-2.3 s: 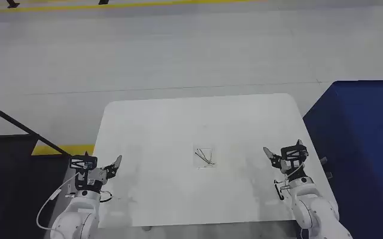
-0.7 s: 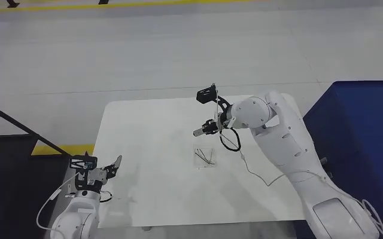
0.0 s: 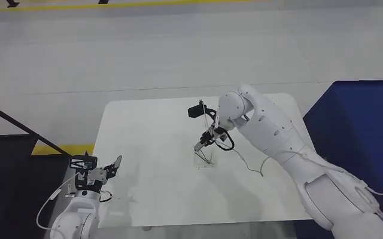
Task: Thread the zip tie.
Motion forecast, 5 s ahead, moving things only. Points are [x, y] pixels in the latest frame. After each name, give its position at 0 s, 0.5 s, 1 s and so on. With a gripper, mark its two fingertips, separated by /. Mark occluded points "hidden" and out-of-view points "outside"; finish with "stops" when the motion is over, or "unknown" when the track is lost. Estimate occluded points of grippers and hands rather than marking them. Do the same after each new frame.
robot's right gripper: [195, 150]/[220, 136] [191, 166]/[211, 148] [204, 160]/[209, 156] [204, 162]/[211, 158] [205, 162]/[211, 158] [205, 161]/[208, 159] [198, 157]/[198, 157] [204, 155]/[204, 155] [202, 163]/[205, 160] stops

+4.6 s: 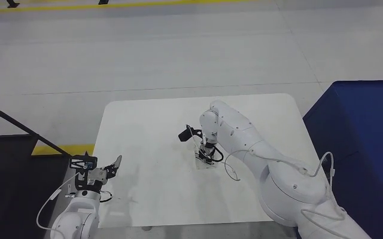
black zip tie: [203, 159] [203, 159] [200, 158] [192, 166] [186, 168] stops
clear plastic box: [205, 157] [205, 158] [206, 158] [206, 158] [206, 158] [206, 158] [206, 158] [206, 157] [208, 153] [210, 150] [210, 150]
robot's right gripper: [202, 163]/[205, 160] [203, 162]/[203, 162] [202, 156]/[202, 156] [194, 152]/[194, 152] [193, 152]/[195, 151] [174, 175]/[191, 156] [172, 178]/[181, 166] [183, 174]/[190, 168] [186, 172]/[193, 165] [185, 173]/[190, 167] [184, 175]/[188, 170]

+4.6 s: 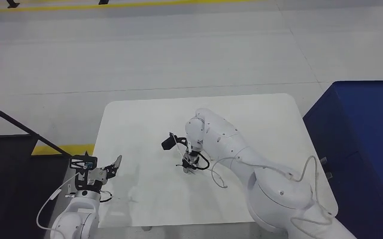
robot's right gripper: [185, 174]/[190, 168] [184, 175]/[188, 171] [186, 172]/[186, 172] [183, 167]/[184, 167] [171, 174]/[191, 158] [177, 181]/[194, 165] [181, 177]/[188, 170] [183, 176]/[188, 172] [185, 175]/[186, 175] [180, 168]/[180, 168] [179, 174]/[186, 170]

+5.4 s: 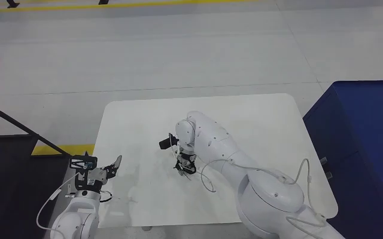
robot's right gripper: [180, 176]/[187, 171] [179, 177]/[186, 173] [183, 176]/[185, 175] [182, 170]/[182, 170] [180, 171]/[184, 169] [177, 173]/[182, 170] [179, 175]/[182, 173] [179, 169]/[180, 168] [176, 164]/[176, 164] [168, 170]/[182, 164] [163, 164]/[186, 155]

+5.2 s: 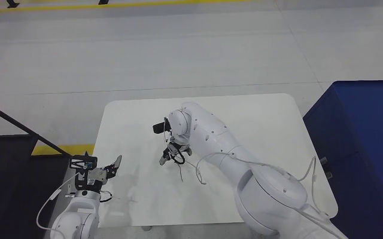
robot's right gripper: [160, 164]/[188, 151] [172, 170]/[184, 158] [173, 166]/[178, 160] [171, 167]/[176, 161] [173, 167]/[176, 163] [174, 165]/[174, 165] [171, 161]/[171, 161] [166, 159]/[167, 159] [168, 167]/[169, 165] [166, 168]/[168, 162] [170, 166]/[172, 160]

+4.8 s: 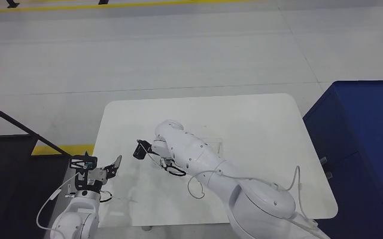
black zip tie: [180, 168] [180, 168] [180, 168] [180, 168] [178, 160] [170, 147] [163, 146] [160, 148] [158, 156] [165, 164] [161, 171]
robot's left gripper: [86, 152]/[124, 156] [86, 152]/[124, 156] [86, 152]/[124, 156] [86, 152]/[124, 156] [86, 152]/[124, 156] [86, 152]/[124, 156] [86, 152]/[124, 156] [86, 152]/[124, 156] [140, 176]/[163, 201] [148, 181]/[166, 206] [154, 175]/[166, 189]
robot's right gripper: [167, 166]/[169, 161] [173, 164]/[176, 158] [172, 165]/[174, 160] [176, 165]/[176, 165] [168, 158]/[168, 157] [162, 155]/[163, 155] [154, 145]/[154, 145] [154, 145]/[154, 145] [154, 148]/[154, 148] [161, 156]/[161, 156] [156, 164]/[156, 163]

